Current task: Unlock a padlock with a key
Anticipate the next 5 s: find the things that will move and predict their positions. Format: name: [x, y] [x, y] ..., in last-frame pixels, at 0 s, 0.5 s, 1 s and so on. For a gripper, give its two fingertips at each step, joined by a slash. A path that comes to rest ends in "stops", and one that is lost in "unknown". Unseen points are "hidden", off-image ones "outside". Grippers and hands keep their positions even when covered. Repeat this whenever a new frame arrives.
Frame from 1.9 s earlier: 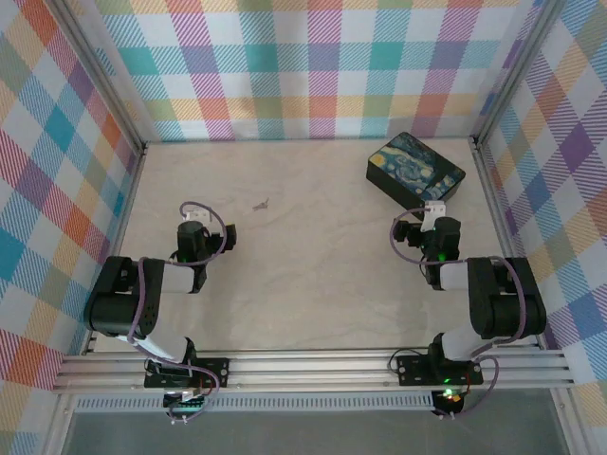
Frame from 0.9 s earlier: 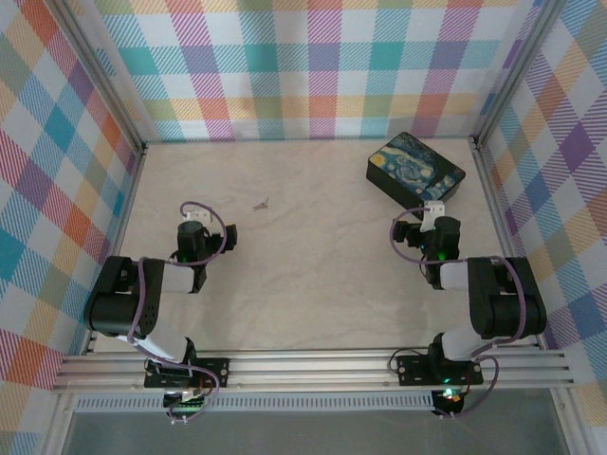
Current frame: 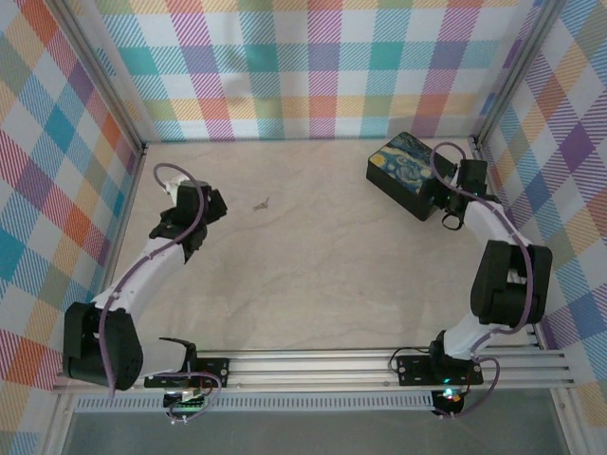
Starry Night tin box: [415, 174] [414, 173] [374, 188] [356, 197] [352, 202] [348, 207] [346, 209] [346, 209] [360, 208] [356, 206] [354, 206]
small padlock: hidden hidden hidden hidden hidden hidden hidden [377, 221] [385, 225] [373, 231] [370, 232]
robot's left gripper: [177, 209]/[211, 197] [180, 229]/[217, 219] [194, 227]/[230, 219] [217, 231]/[253, 226] [228, 229]/[264, 226] [246, 229]/[281, 228] [288, 222]/[321, 220] [308, 235]/[340, 226] [318, 227]/[344, 221] [301, 212]/[322, 213] [294, 203]/[321, 205]
robot's right gripper: [432, 192]/[461, 202] [431, 188]/[448, 197] [370, 216]/[390, 221] [384, 196]/[409, 199] [386, 202]/[405, 203] [375, 225]/[389, 229] [363, 224]/[381, 228] [379, 198]/[397, 202] [383, 202]/[402, 207] [397, 194]/[418, 199] [390, 190]/[408, 194]

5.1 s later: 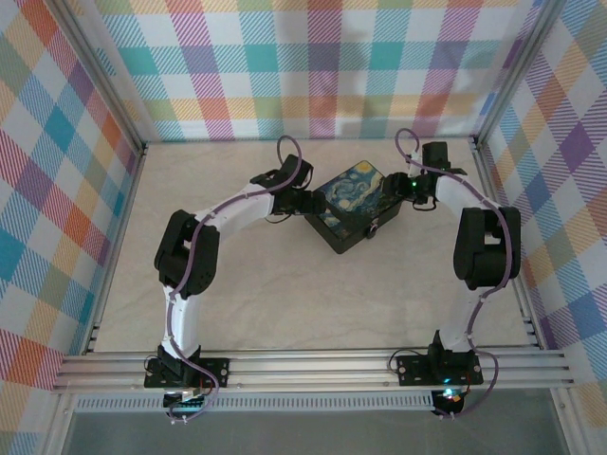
Starry Night tin box: [355, 206] [349, 211] [338, 217] stops
small padlock: [371, 232] [362, 241] [343, 249] [339, 244] stops
small silver keys on a ring: hidden hidden hidden hidden [262, 205] hidden hidden hidden [283, 194] [315, 211] [321, 214]
robot's left gripper: [293, 204]/[320, 205] [285, 212]/[314, 207] [296, 216]/[324, 210] [281, 202]/[309, 195] [253, 198]/[269, 190] [260, 205]/[270, 198] [264, 203]/[269, 199] [266, 205]/[266, 205] [279, 188]/[279, 188] [309, 206]/[309, 206] [319, 209]/[319, 209]
robot's right gripper: [389, 189]/[406, 192] [389, 203]/[402, 208] [374, 218]/[387, 224] [373, 211]/[390, 218] [371, 210]/[387, 214] [367, 216]/[382, 220] [366, 219]/[381, 223] [359, 223]/[374, 226] [328, 229]/[340, 230] [322, 221]/[332, 215] [321, 219]/[330, 211]

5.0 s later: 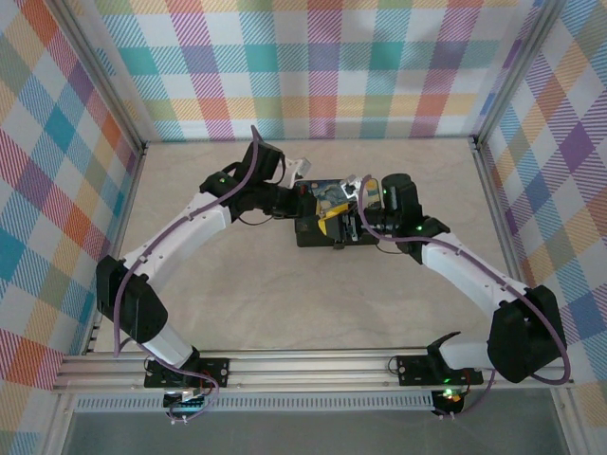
small silver keys on a ring: [321, 214] [320, 213] [321, 212] [311, 221] [314, 226] [314, 225] [313, 225] [314, 229] [317, 236] [319, 242] [319, 242]
robot's left gripper: [319, 209]/[319, 209] [321, 209]/[321, 209] [318, 208]/[322, 209] [294, 221]/[310, 218] [306, 225]/[314, 221] [312, 222]/[316, 220] [313, 223]/[314, 223] [309, 237]/[310, 237] [312, 243]/[313, 243] [318, 246]/[318, 246] [319, 247]/[319, 247]
robot's right gripper: [321, 220]/[330, 212] [322, 213]/[326, 210] [323, 213]/[324, 212] [324, 217]/[325, 218] [323, 214]/[323, 215] [319, 213]/[319, 214] [316, 214]/[318, 215] [331, 226]/[338, 229] [326, 235]/[334, 234] [322, 237]/[328, 237] [323, 233]/[325, 233]

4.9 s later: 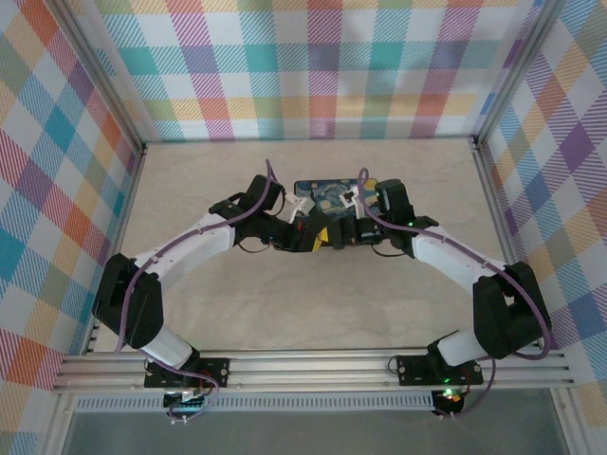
small silver keys on a ring: [320, 242] [319, 241] [319, 240] [319, 239] [308, 239] [298, 239] [297, 240] [296, 239] [287, 235] [285, 228] [287, 225]
robot's left gripper: [319, 247]/[319, 247] [315, 245]/[320, 246] [299, 233]/[312, 234] [296, 229]/[309, 215] [298, 243]/[307, 225] [302, 239]/[308, 226] [298, 235]/[301, 228] [297, 232]/[297, 230] [281, 224]/[281, 224] [287, 211]/[287, 211] [291, 209]/[291, 209]
robot's right gripper: [322, 234]/[325, 234] [323, 232]/[324, 233] [327, 234]/[327, 234] [325, 234]/[325, 235] [307, 229]/[308, 229] [303, 230]/[304, 230] [302, 232]/[303, 232] [302, 232]/[303, 232] [300, 233]/[305, 233] [291, 219]/[296, 220] [287, 220]/[291, 220]

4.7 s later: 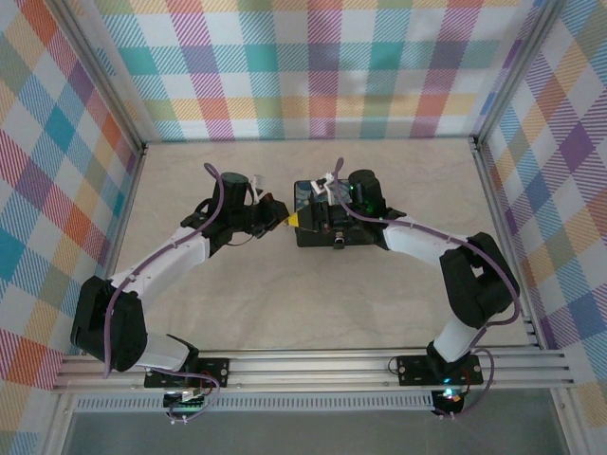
small silver keys on a ring: [287, 225] [287, 225] [287, 226] [289, 226] [289, 225] [287, 226] [295, 240] [299, 246] [300, 247] [300, 247] [299, 240]
robot's left gripper: [289, 211]/[290, 211] [293, 208]/[293, 208] [294, 207]/[294, 207] [294, 207]/[294, 207] [294, 207]/[294, 207] [292, 207]/[294, 206] [279, 211]/[286, 206] [297, 227]/[303, 227] [302, 232]/[304, 232] [301, 229]/[301, 229] [297, 228]/[297, 228]
robot's right gripper: [290, 218]/[294, 219] [287, 220]/[290, 220] [287, 220]/[290, 220] [290, 217]/[293, 217] [290, 215]/[292, 216] [291, 215]/[291, 215] [296, 234]/[296, 234] [300, 241]/[300, 241] [300, 243]/[300, 242] [303, 241]/[306, 240] [298, 243]/[308, 232]

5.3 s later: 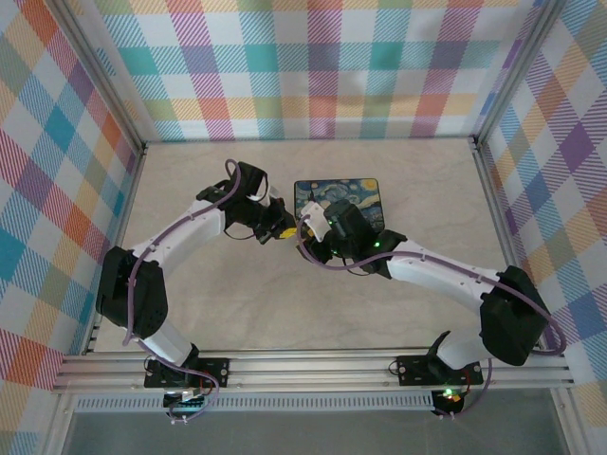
robot's left gripper: [297, 229]/[297, 229] [298, 229]/[298, 229] [298, 226]/[298, 226] [293, 223]/[299, 218] [300, 217]/[306, 217] [304, 222]/[309, 222] [306, 226]/[308, 226] [306, 226]/[306, 226] [307, 225]/[307, 225] stops
robot's right gripper: [303, 240]/[313, 230] [298, 237]/[308, 227] [304, 231]/[305, 230] [316, 229]/[316, 229] [315, 230]/[316, 229] [310, 229]/[310, 229] [307, 230]/[308, 230] [316, 231]/[322, 228] [309, 223]/[313, 223] stops

